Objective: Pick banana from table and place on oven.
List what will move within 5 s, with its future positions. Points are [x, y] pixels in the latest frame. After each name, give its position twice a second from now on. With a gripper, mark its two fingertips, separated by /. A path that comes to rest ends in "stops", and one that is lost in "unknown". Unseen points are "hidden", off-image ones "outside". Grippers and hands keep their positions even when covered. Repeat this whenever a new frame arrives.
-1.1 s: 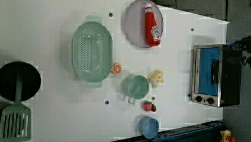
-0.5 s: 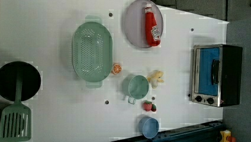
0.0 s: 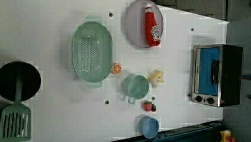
plush peeled banana: [156, 78] [156, 78] [156, 78] [156, 78] [155, 77] [162, 71] [191, 68] [233, 64] [246, 65] [244, 71] [240, 75]
robot gripper: outside [181, 76]/[192, 90] [167, 71]/[178, 84] [152, 75]/[161, 87] [148, 79]/[152, 86] [155, 74]/[158, 78] [184, 72]/[187, 77] outside outside outside [239, 78]/[242, 83]

